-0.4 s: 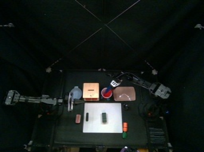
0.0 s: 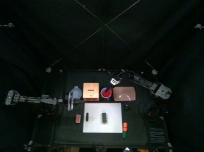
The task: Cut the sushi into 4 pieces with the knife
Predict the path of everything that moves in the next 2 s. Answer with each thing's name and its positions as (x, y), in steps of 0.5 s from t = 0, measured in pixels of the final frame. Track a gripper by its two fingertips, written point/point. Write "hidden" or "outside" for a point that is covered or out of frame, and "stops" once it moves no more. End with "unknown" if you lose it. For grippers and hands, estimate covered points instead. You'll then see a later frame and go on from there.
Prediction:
red knife: (109, 91) (111, 88) (107, 93) (102, 100) (102, 102)
left gripper: (85, 101)/(85, 102) (84, 99)/(84, 101) (83, 97)/(83, 100) (88, 97)/(89, 105) (95, 99)/(95, 106)
right gripper: (111, 88)/(113, 89) (114, 86)/(115, 87) (113, 93)/(113, 94) (111, 99)/(111, 101) (110, 102)/(110, 103)

